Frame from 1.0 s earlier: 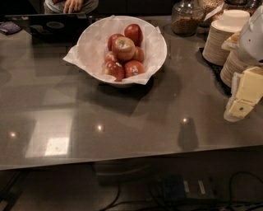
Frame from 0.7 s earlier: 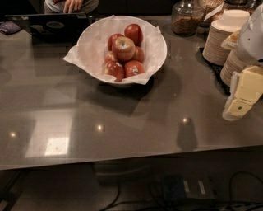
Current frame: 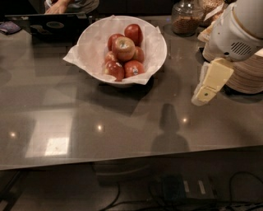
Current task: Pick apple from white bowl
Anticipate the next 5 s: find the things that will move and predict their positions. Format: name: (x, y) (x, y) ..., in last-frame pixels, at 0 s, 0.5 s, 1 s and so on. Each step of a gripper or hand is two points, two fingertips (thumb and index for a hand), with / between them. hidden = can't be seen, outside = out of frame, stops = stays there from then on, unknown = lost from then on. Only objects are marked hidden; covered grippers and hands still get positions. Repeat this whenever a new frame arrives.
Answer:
robot gripper with cream fingers: (196, 103)/(198, 38) (190, 100)/(194, 36) (174, 94)/(183, 29) (162, 86)/(172, 22) (158, 83)/(171, 21) (149, 80)/(166, 23) (142, 73)/(156, 27) (136, 66)/(144, 31) (131, 66)/(136, 30) (126, 63)/(130, 29) (122, 62)/(125, 32)
human hand on the right: (50, 12)/(45, 14) (72, 13)/(70, 15) (74, 14)/(77, 16) (71, 13)/(74, 16) (69, 13)/(74, 16) (69, 13)/(74, 16) (70, 13)/(75, 16) (72, 13)/(76, 15) (72, 12)/(76, 14) (65, 6)/(65, 8) (57, 1)/(53, 2)

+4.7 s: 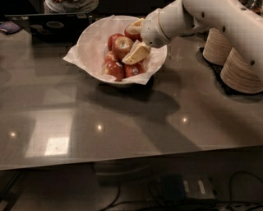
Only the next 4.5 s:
red-yellow apple with sticker: (123, 49) (123, 49) (123, 48) (123, 48) (123, 48) (123, 48) (122, 43) (120, 35) (121, 28) (125, 25)
robot gripper with cream fingers: (124, 61)/(127, 30) (122, 62)/(125, 32) (119, 62)/(123, 33) (118, 60)/(121, 35) (118, 60)/(121, 35) (118, 60)/(121, 35) (117, 55)/(119, 29) (117, 48)/(117, 20) (118, 41)/(117, 13) (122, 40)/(121, 9)

